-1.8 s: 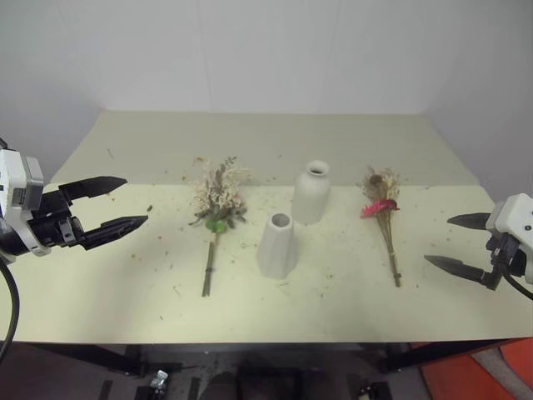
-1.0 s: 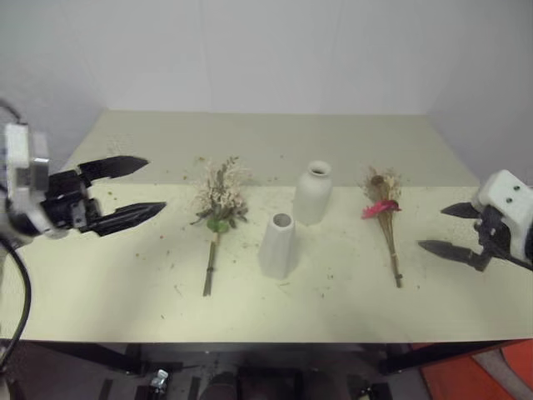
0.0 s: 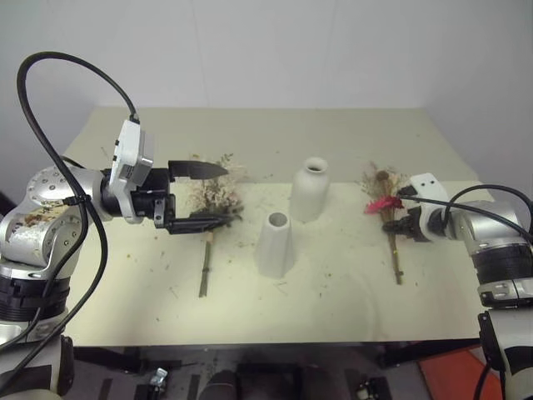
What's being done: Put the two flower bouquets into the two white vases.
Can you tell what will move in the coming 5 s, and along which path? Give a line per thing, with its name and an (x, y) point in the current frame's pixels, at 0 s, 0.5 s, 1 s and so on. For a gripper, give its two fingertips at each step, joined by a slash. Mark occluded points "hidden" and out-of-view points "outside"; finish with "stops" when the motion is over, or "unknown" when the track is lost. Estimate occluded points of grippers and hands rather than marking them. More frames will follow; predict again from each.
dried bouquet with magenta flowers: (386, 210) (382, 204) (395, 73) (374, 33) (344, 51) (332, 67) (317, 83) (298, 101) (294, 111) (297, 111) (305, 111)
left gripper: (229, 172)/(233, 217) (226, 170)/(230, 217) (206, 166)/(217, 209) (193, 168)/(207, 208) (186, 172)/(202, 209) (182, 171)/(199, 208) (179, 171)/(196, 209) (177, 168)/(195, 205) (160, 177)/(185, 205) (141, 213)/(178, 226) (197, 234)/(209, 239)
right gripper: (395, 193)/(382, 227) (387, 194)/(387, 223) (390, 84)/(385, 90) (363, 59)/(357, 56) (331, 88)/(325, 86) (318, 113)/(312, 112) (308, 132)/(301, 132) (316, 139)/(297, 147) (345, 152)/(321, 166) (360, 176)/(342, 212) (348, 189)/(341, 231)

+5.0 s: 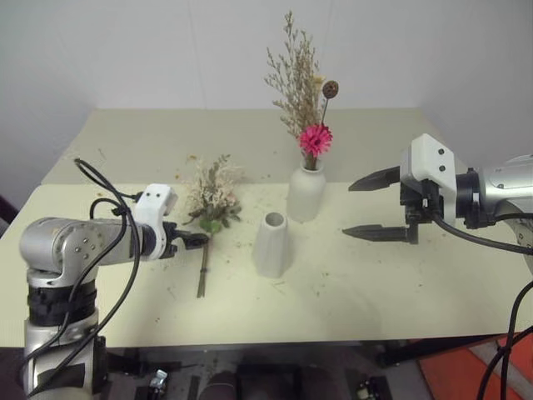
cream bouquet with pale pink roses: (212, 211) (216, 211) (213, 196) (175, 109) (201, 68) (233, 55) (251, 66) (252, 71) (252, 69) (255, 71) (258, 73)
left gripper: (197, 234)/(209, 239) (209, 236)/(216, 240) (214, 226)/(217, 231) (189, 162)/(191, 168) (221, 113)/(225, 116) (254, 100)/(257, 101) (266, 122)/(270, 124) (267, 128)/(271, 131) (268, 128)/(271, 130) (270, 129)/(274, 132) (273, 132)/(276, 134)
right gripper: (348, 189)/(341, 231) (355, 193)/(348, 237) (361, 197)/(353, 241) (372, 198)/(362, 240) (386, 205)/(373, 248) (395, 212)/(379, 256) (397, 213)/(379, 257) stops

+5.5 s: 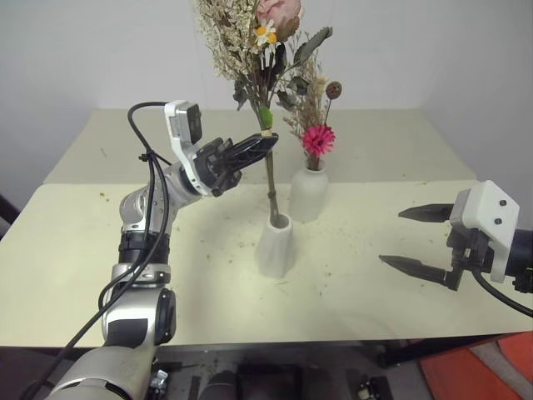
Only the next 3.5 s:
cream bouquet with pale pink roses: (261, 75) (260, 73) (265, 85) (277, 102) (286, 116) (275, 133) (256, 177) (247, 179)
left gripper: (276, 134)/(279, 137) (276, 130)/(279, 133) (278, 143)/(281, 147) (283, 164)/(286, 168) (286, 182)/(289, 187) (282, 188)/(285, 202) (260, 198)/(268, 230) (205, 211)/(211, 247)

